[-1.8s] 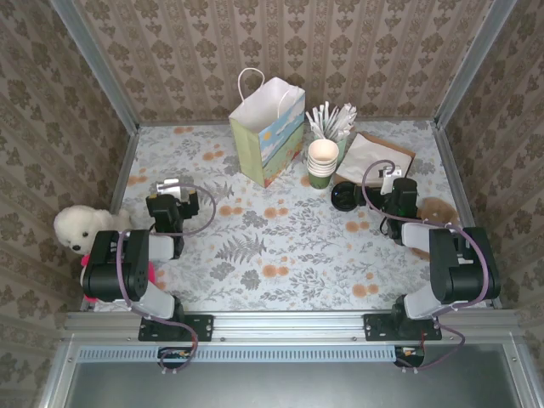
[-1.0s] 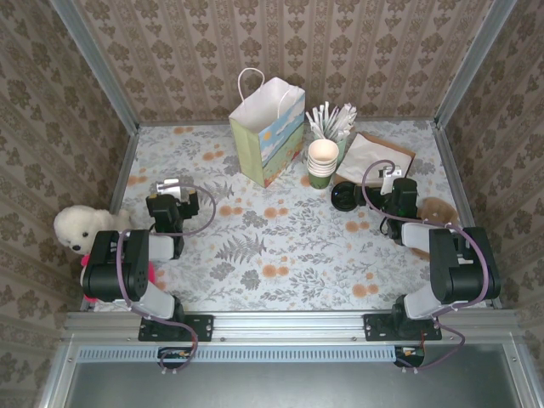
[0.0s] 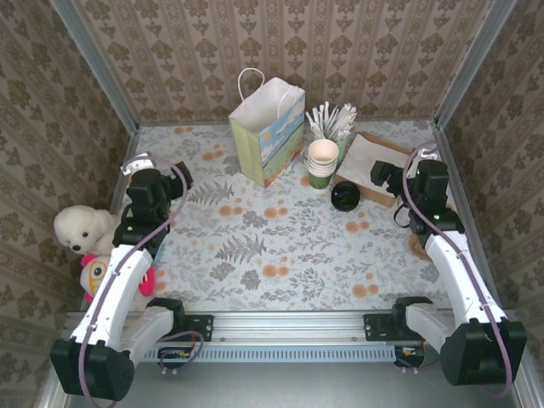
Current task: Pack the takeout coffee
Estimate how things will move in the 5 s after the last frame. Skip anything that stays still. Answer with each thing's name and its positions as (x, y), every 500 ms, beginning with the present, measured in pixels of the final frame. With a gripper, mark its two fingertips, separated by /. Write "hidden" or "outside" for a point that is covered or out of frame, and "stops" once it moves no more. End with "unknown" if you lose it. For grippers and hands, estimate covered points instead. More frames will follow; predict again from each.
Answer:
green paper cup: (322, 156) (322, 156) (322, 156) (322, 157) (321, 157) (321, 155) (322, 141) (308, 180) (298, 208) (295, 219) (295, 221)
robot's left gripper: (146, 181)/(177, 166) (185, 196)/(210, 179) (189, 195)/(214, 180) (187, 198)/(211, 182) (188, 201)/(212, 184) (190, 196)/(214, 180) (194, 195)/(217, 179) (203, 189)/(226, 175) (214, 188)/(237, 177) (211, 196)/(236, 183) (216, 203)/(240, 189)
robot's right gripper: (379, 165)/(409, 174) (339, 153)/(363, 161) (332, 149)/(349, 153) (333, 151)/(341, 152) (335, 153)/(337, 153) (336, 150)/(337, 150) (340, 137)/(340, 137) (327, 165)/(327, 165) (312, 197)/(312, 197) (307, 209)/(307, 209) (306, 211)/(307, 211)

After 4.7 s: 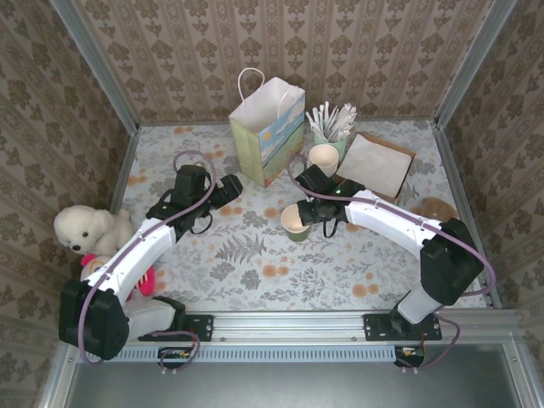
black plastic cup lid: hidden hidden hidden hidden (345, 196) (345, 196) (346, 194) (350, 188) (347, 184) (332, 169) (316, 152)
robot's left gripper: (212, 199)/(236, 185) (219, 205)/(243, 192) (223, 204)/(247, 192) (221, 208)/(245, 196) (223, 212)/(248, 200) (220, 214)/(245, 203) (219, 215)/(244, 203) (219, 215)/(244, 203) (220, 212)/(245, 201) (242, 175)/(263, 169) (266, 153)/(283, 180)
robot's right gripper: (308, 213)/(309, 213) (304, 211)/(308, 210) (300, 211)/(310, 210) (331, 190)/(349, 192) (355, 198)/(369, 197) (353, 193)/(361, 193) (355, 194)/(360, 193) (362, 187)/(366, 186) (361, 186)/(363, 186) (344, 157)/(346, 156) (335, 126)/(337, 125)

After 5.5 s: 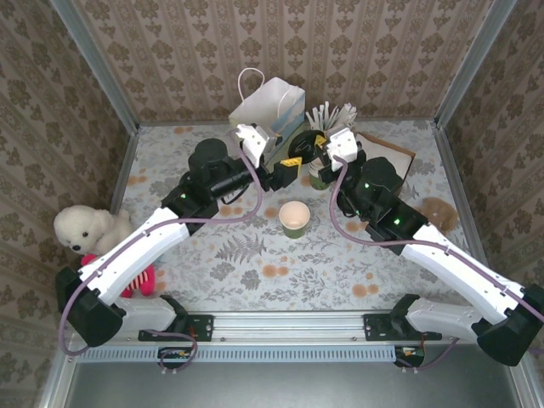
black plastic cup lid: (306, 147) (302, 145) (300, 152) (299, 161) (297, 171) (298, 167) (300, 161) (281, 168) (278, 177) (273, 178) (269, 179)
robot's left gripper: (282, 140)/(300, 160) (293, 141)/(298, 145) (289, 145)/(292, 148) (295, 159)/(296, 164) (293, 163)/(294, 168) (292, 164)/(293, 169) (277, 167)/(280, 194) (222, 136)/(247, 150) (234, 148)/(254, 158) (250, 168)/(260, 177) (252, 170)/(259, 176)
robot's right gripper: (320, 136)/(321, 135) (315, 139)/(317, 138) (319, 167)/(338, 145) (306, 177)/(320, 155) (304, 177)/(310, 163) (299, 176)/(301, 170) (305, 165)/(308, 157) (286, 168)/(285, 164) (279, 177)/(276, 175) (272, 176)/(269, 174) (268, 179)/(265, 178)

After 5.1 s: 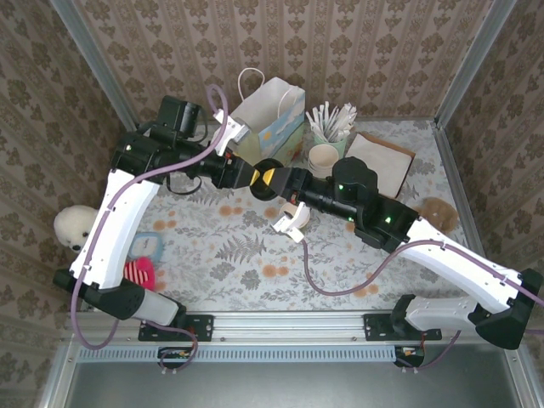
black plastic cup lid: (268, 179) (267, 181) (267, 180) (267, 177) (258, 173) (269, 190) (284, 204) (292, 210) (293, 210) (293, 213) (293, 215)
robot's left gripper: (252, 170)/(258, 175) (255, 174)/(256, 176) (257, 174)/(259, 176) (257, 172)/(257, 172) (243, 168)/(243, 168) (257, 189)/(257, 189) (273, 203)/(273, 203) (280, 207)/(280, 207) stops
robot's right gripper: (268, 179)/(265, 177) (265, 181)/(262, 179) (264, 179)/(261, 178) (269, 182)/(261, 176) (292, 214)/(310, 177) (317, 188)/(345, 192) (318, 202)/(343, 212) (314, 209)/(338, 222) (315, 210)/(337, 223) (313, 213)/(335, 226) (311, 216)/(331, 227)

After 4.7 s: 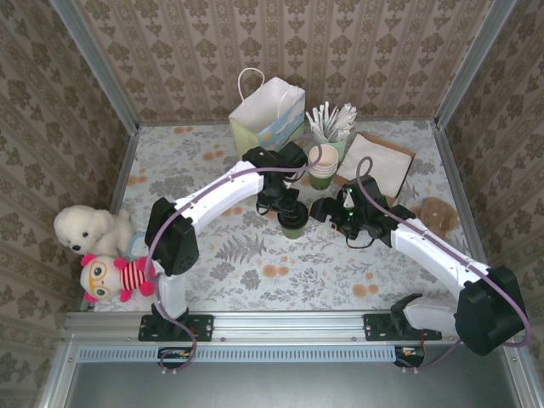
robot's right gripper: (312, 213)/(332, 225) (311, 216)/(330, 228) (306, 218)/(324, 230) (307, 219)/(325, 232) (307, 221)/(324, 234) (304, 217)/(324, 230) (301, 222)/(319, 235) (296, 222)/(314, 234) (297, 224)/(314, 236) (298, 223)/(315, 235) (321, 205)/(337, 223)

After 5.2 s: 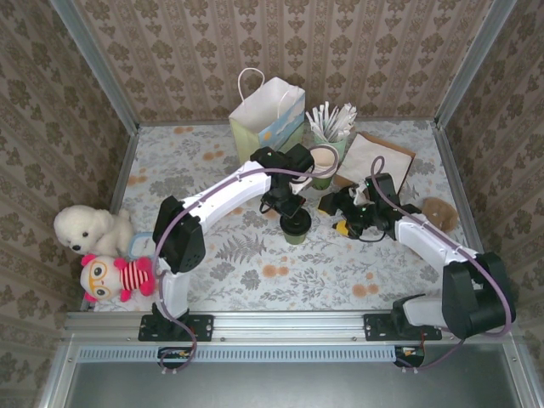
robot's right gripper: (317, 209)/(333, 226) (311, 213)/(325, 231) (309, 217)/(323, 234) (308, 214)/(322, 231) (300, 208)/(315, 225) (299, 207)/(315, 223) (315, 215)/(332, 229) (313, 221)/(330, 233) (314, 224)/(329, 236) (315, 220)/(332, 234) (308, 220)/(324, 234)

